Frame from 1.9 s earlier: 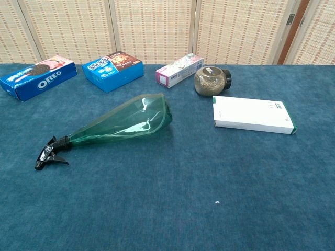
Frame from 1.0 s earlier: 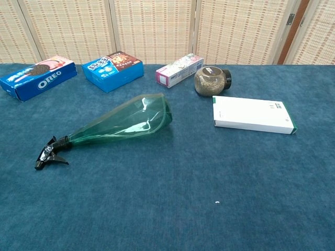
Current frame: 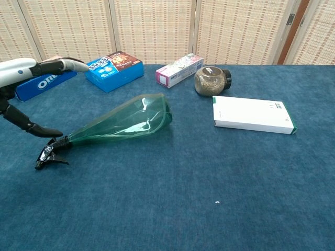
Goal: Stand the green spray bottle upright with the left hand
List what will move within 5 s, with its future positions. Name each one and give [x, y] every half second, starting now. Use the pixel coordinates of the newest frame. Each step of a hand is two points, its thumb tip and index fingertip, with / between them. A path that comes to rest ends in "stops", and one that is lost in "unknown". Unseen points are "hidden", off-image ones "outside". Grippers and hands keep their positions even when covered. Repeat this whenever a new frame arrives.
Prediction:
green spray bottle: [115, 125] [115, 125] [115, 125] [115, 125] [115, 125] [113, 122] [113, 117] stops
left robot hand: [62, 134]/[88, 68] [93, 135]/[117, 77] [103, 144]/[128, 91] [106, 145]/[129, 96] [103, 144]/[124, 98] [96, 138]/[115, 96] [88, 126]/[103, 87] [79, 116]/[95, 77] [76, 115]/[99, 72] [84, 96]/[116, 68] [90, 70]/[129, 72]

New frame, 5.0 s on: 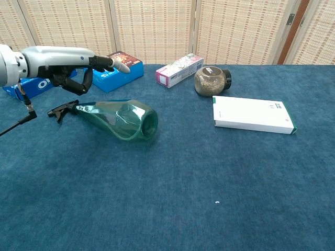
green spray bottle: [114, 118] [114, 118] [114, 118] [114, 118] [114, 118] [114, 118] [108, 123] [86, 134] [54, 142] [20, 143] [3, 135]
left robot hand: [90, 70]/[129, 72] [106, 82]/[141, 86] [122, 95]/[155, 101] [129, 101]/[164, 109] [131, 93]/[167, 101] [135, 91]/[166, 98] [134, 105]/[162, 113] [107, 114]/[141, 123] [62, 125]/[103, 133] [17, 134]/[64, 138] [0, 133]/[26, 136]

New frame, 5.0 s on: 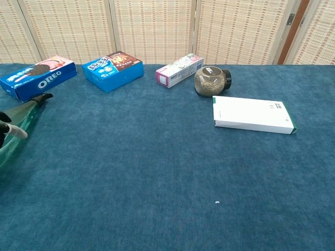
green spray bottle: [3, 135] [5, 134] [5, 133] [4, 133] [4, 133] [4, 133] [4, 133] [11, 136] [19, 143] [23, 144] [23, 146]
left robot hand: [0, 133]/[26, 136] [0, 115]/[27, 114] [0, 88]/[27, 87] [0, 78]/[14, 84] [0, 87]/[14, 98] [2, 94]/[20, 110] [0, 96]/[17, 110] [14, 99]/[32, 115] [30, 103]/[50, 123] [39, 106]/[62, 127] [38, 116]/[70, 117]

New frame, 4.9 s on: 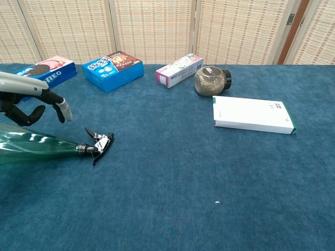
green spray bottle: [23, 146] [23, 145] [23, 145] [23, 145] [20, 147] [16, 149] [15, 149] [18, 145] [32, 134] [46, 96] [41, 75]
left robot hand: [42, 107]/[70, 120] [21, 150]/[70, 107] [30, 159]/[77, 117] [33, 164]/[71, 131] [34, 166]/[61, 141] [33, 166]/[51, 144] [33, 165]/[51, 144] [38, 158]/[55, 135] [52, 136]/[64, 110] [53, 81]/[45, 52] [36, 53]/[15, 31]

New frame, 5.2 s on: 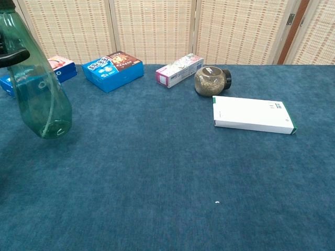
green spray bottle: [35, 75] [32, 81] [39, 90] [37, 90] [34, 91] [27, 93] [21, 95] stops
left robot hand: [28, 54]/[6, 36] [30, 70]/[5, 45] [38, 81]/[15, 53] [35, 81]/[10, 56] [31, 81]/[5, 59] [22, 80]/[0, 60] [15, 78]/[0, 60] [15, 84]/[0, 64] [10, 89]/[0, 65] [2, 86]/[0, 64] outside

